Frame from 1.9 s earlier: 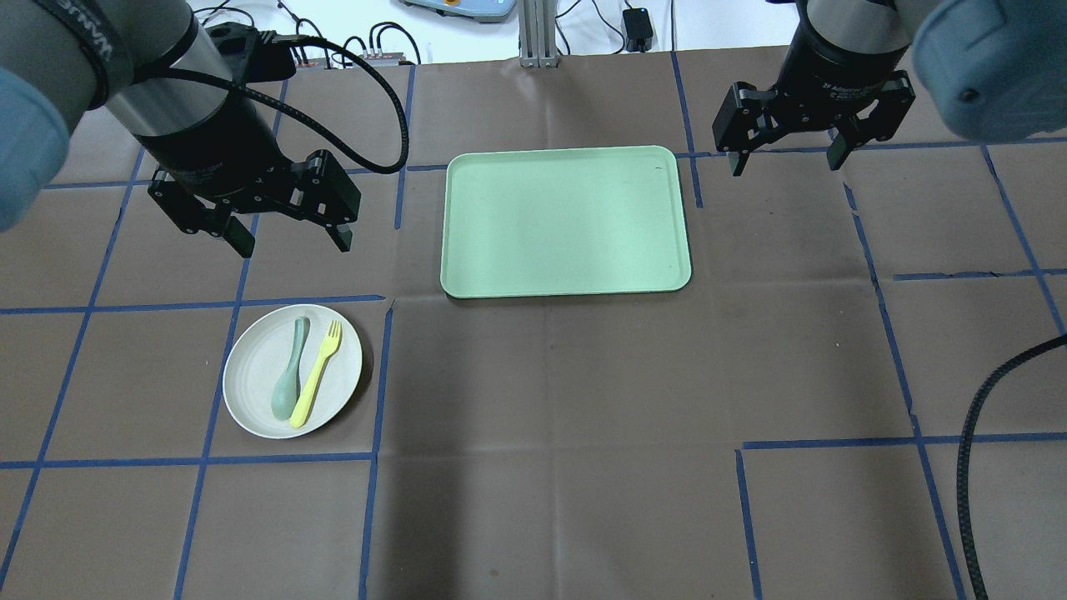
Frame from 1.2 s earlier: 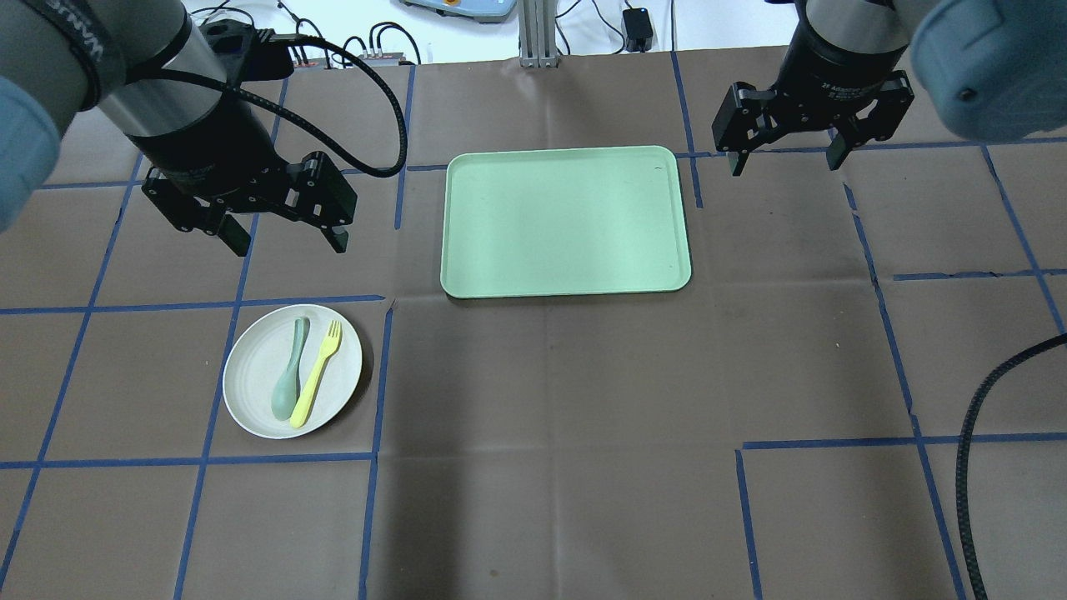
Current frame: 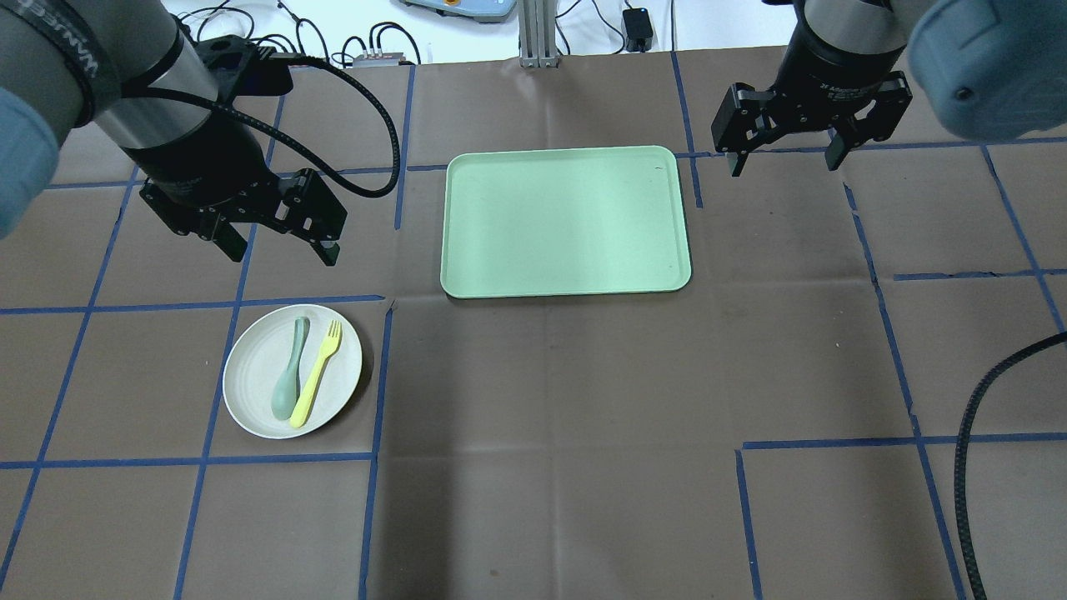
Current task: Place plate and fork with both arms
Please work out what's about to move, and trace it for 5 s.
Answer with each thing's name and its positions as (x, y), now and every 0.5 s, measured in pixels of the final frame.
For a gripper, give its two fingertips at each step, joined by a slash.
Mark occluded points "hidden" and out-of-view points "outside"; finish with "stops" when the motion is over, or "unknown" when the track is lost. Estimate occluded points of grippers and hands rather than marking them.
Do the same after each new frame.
white round plate: (293, 372) (293, 372) (293, 372) (293, 372) (293, 372) (293, 372) (294, 372) (300, 373) (300, 378) (299, 361) (329, 338)
yellow plastic fork: (317, 372) (317, 372) (317, 372) (317, 372) (317, 372) (317, 372) (318, 372) (323, 375) (323, 381) (298, 358) (320, 335)
pale green spoon: (290, 372) (290, 372) (290, 372) (290, 372) (290, 372) (290, 372) (291, 372) (297, 375) (297, 378) (278, 366) (301, 343)
robot's left gripper: (245, 257)/(330, 259) (199, 262)/(274, 269) (183, 290)/(242, 299) (195, 312)/(243, 316) (212, 330)/(245, 334) (221, 351)/(245, 358) (232, 356)/(251, 361) (244, 361)/(251, 363) (247, 362)/(249, 362) (250, 355)/(251, 355) (261, 336)/(263, 336)

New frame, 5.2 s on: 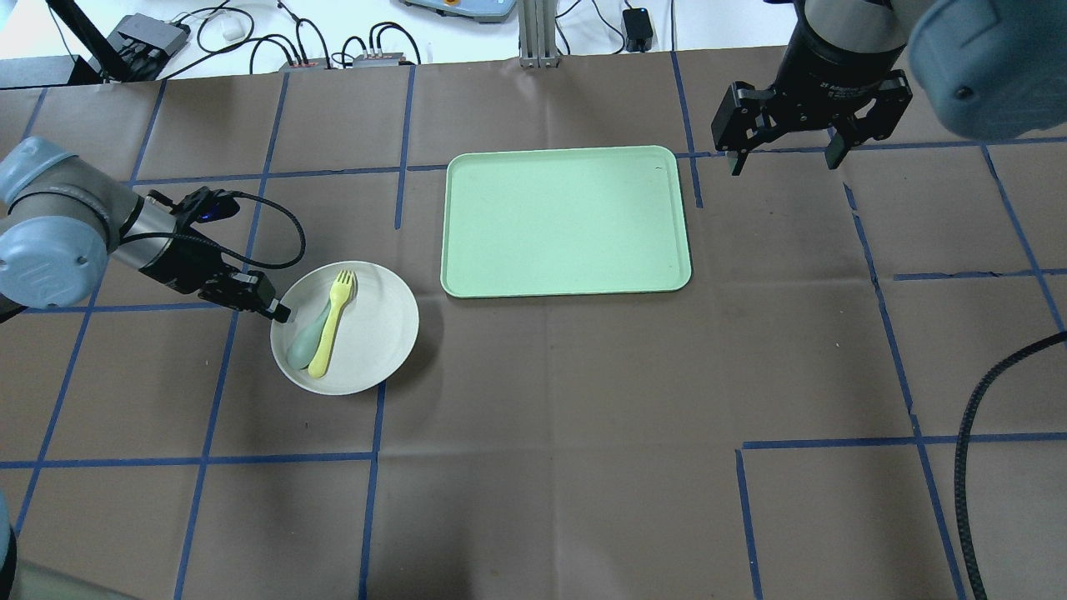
white round plate: (345, 327) (429, 277) (521, 221) (547, 205) stops
yellow plastic fork: (332, 323) (421, 276) (519, 222) (548, 209) (557, 207) stops
pale green spoon: (313, 332) (402, 281) (498, 224) (526, 209) (535, 207) stops
robot's left gripper: (281, 320)/(284, 320) (358, 275)/(362, 274) (451, 228)/(454, 227) (483, 208)/(487, 206) (492, 208)/(499, 206) (464, 209)/(499, 197) (388, 200)/(449, 188) (296, 233)/(378, 228) (255, 280)/(347, 276) (235, 274)/(329, 274) (237, 254)/(327, 262)
robot's right gripper: (737, 167)/(825, 162) (737, 168)/(825, 162) (737, 168)/(825, 162) (737, 167)/(825, 162) (737, 167)/(825, 162) (737, 167)/(825, 161) (736, 163)/(823, 158) (706, 143)/(789, 142) (636, 131)/(711, 125) (559, 132)/(627, 130) (544, 162)/(606, 162)

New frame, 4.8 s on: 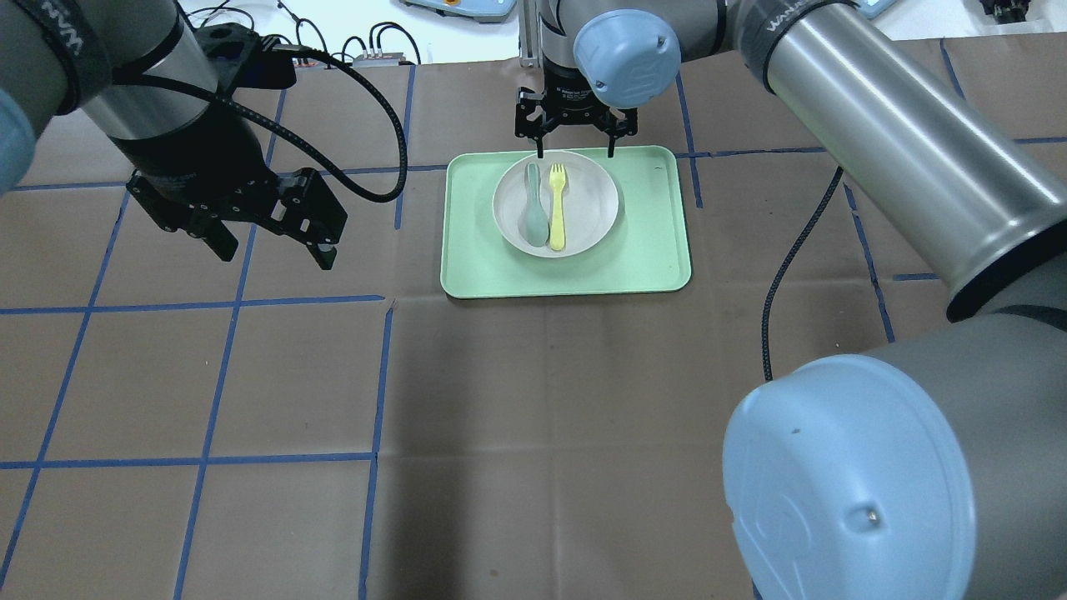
robot's right gripper: (546, 152)/(609, 152) (542, 174)/(600, 173) (543, 187)/(594, 187) (552, 194)/(584, 194) (551, 203)/(579, 203) (552, 210)/(578, 210) (553, 211)/(577, 211) (554, 213)/(576, 212) (556, 212)/(573, 212) (557, 205)/(567, 205) (557, 197)/(567, 197)

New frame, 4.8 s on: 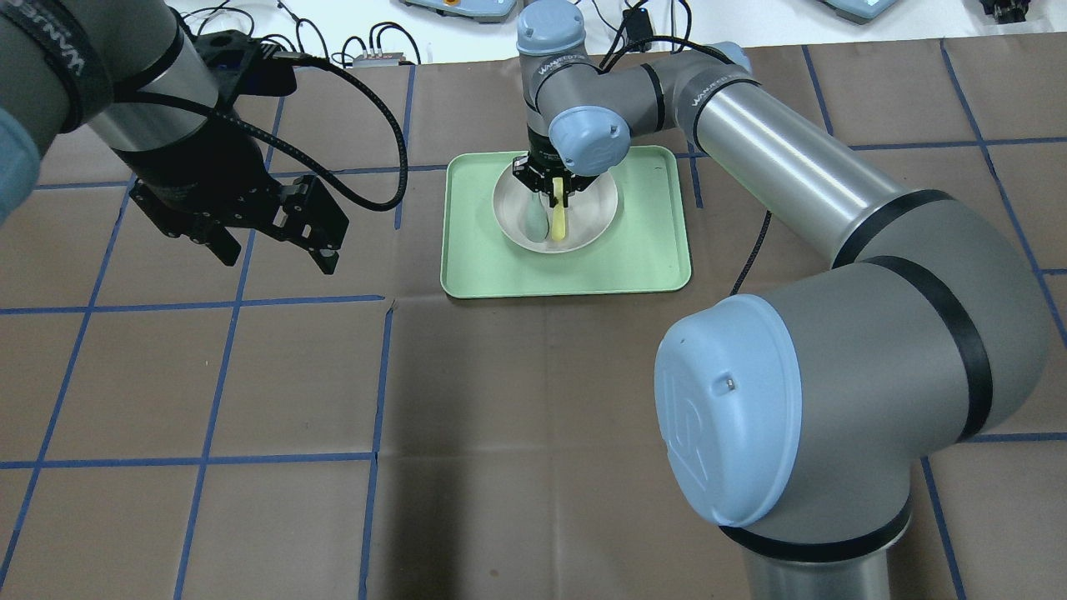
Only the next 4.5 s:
yellow plastic fork: (558, 197) (563, 185) (581, 175) (606, 188) (630, 202) (648, 211) stops
robot's right gripper: (557, 201)/(567, 201) (560, 189)/(570, 189) (579, 182)/(590, 182) (636, 197)/(647, 197) (644, 212)/(654, 212) (645, 214)/(655, 214) (638, 206)/(676, 206) (650, 188)/(712, 186) (704, 182)/(778, 179) (734, 183)/(822, 179)

